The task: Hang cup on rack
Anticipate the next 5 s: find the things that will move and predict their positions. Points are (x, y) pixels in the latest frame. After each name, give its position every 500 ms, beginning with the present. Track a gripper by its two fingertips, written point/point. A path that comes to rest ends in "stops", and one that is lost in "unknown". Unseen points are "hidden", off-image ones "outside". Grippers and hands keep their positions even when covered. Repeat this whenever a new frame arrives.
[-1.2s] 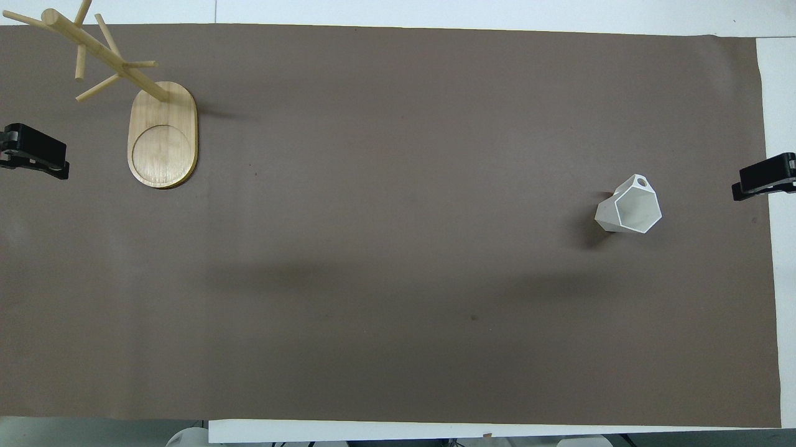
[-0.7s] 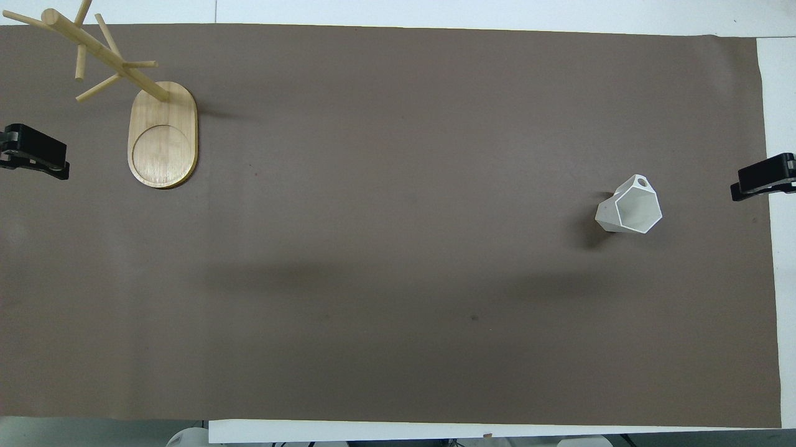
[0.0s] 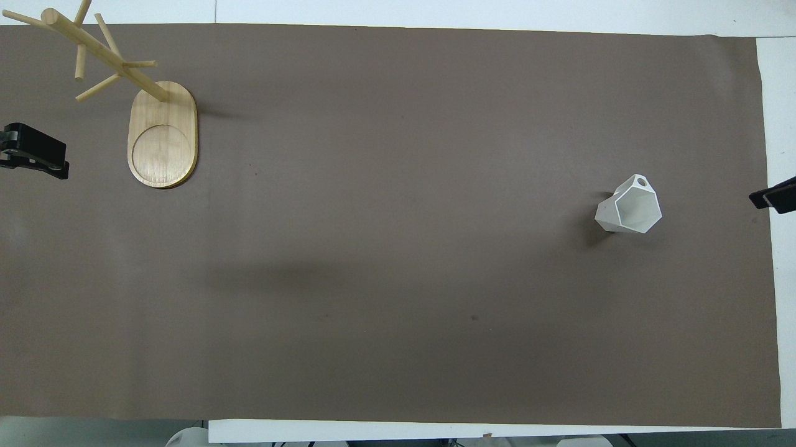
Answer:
white hexagonal cup: (629, 206) (629, 206) (629, 206) (629, 206) (628, 207) (626, 210) (621, 207) (610, 201) (554, 173) (438, 144) (381, 146)
robot's left gripper: (55, 170)/outside (55, 170)/outside (55, 170)/outside (55, 170)/outside (55, 170)/outside (56, 171)/outside (59, 171)/outside (60, 178)/outside (140, 153)/(70, 166) (301, 129)/(248, 157) (371, 128)/(327, 154)
robot's right gripper: outside/(758, 199) (752, 164)/(749, 207) (681, 191)/(686, 234) (643, 198)/(649, 242) (629, 194)/(635, 238) (619, 200)/(625, 244) (599, 194)/(606, 238) (594, 198)/(600, 233) (533, 163)/(540, 201) (414, 135)/(412, 174) (369, 141)/(363, 180)

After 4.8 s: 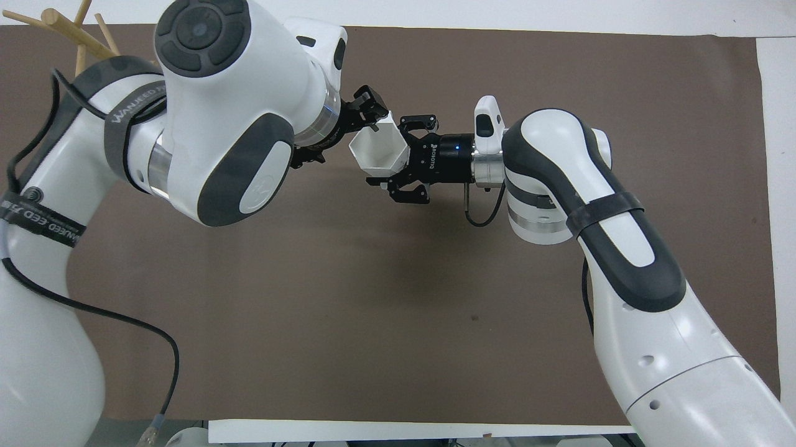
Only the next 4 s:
white hexagonal cup: (379, 148) (384, 144) (387, 142) (363, 113) (271, 83) (206, 75) (175, 81) (159, 89) (154, 89)
robot's left gripper: (366, 123)/(317, 154) (360, 147)/(341, 158) (360, 151)/(358, 152) (340, 126)/(338, 128) (244, 97)/(243, 99) (185, 96)/(185, 98) (154, 103)/(154, 104) (143, 102)/(136, 125) (103, 130)/(63, 168)
robot's right gripper: (373, 140)/(367, 179) (374, 138)/(367, 176) (376, 135)/(368, 174) (399, 122)/(390, 172) (548, 140)/(548, 189) (678, 159)/(667, 203) (764, 175)/(724, 207) (769, 182)/(703, 193) outside/(734, 210)

